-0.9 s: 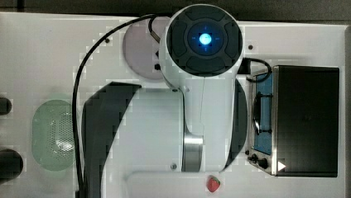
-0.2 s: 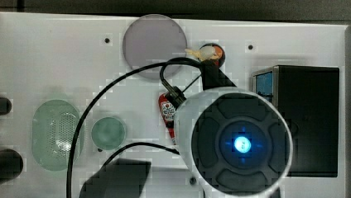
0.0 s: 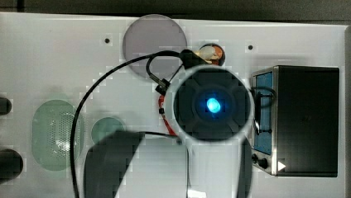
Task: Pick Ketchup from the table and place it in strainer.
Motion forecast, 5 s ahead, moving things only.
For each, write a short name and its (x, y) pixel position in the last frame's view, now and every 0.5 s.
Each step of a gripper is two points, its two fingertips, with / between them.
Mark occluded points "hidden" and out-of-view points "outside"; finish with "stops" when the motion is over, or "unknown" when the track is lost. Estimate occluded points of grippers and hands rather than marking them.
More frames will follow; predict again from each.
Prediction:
red ketchup bottle: (169, 116) hidden hidden hidden (169, 115) (168, 114) (167, 112) (152, 114) (99, 127) (64, 136) (61, 136)
gripper: (202, 116)/(172, 94) (188, 116)/(160, 112) (186, 113)/(160, 117) (186, 106)/(163, 111) (182, 116)/(162, 121) (181, 114)/(166, 117) (184, 111)/(168, 115) (168, 110)/(147, 114) (108, 125)/(88, 128) (69, 138)/(48, 140) (67, 142)/(47, 140)

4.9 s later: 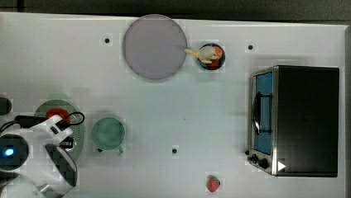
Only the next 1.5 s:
gripper: (66, 140)/(46, 139) (74, 143)/(49, 140) (76, 136)/(49, 133) (91, 120)/(60, 108)

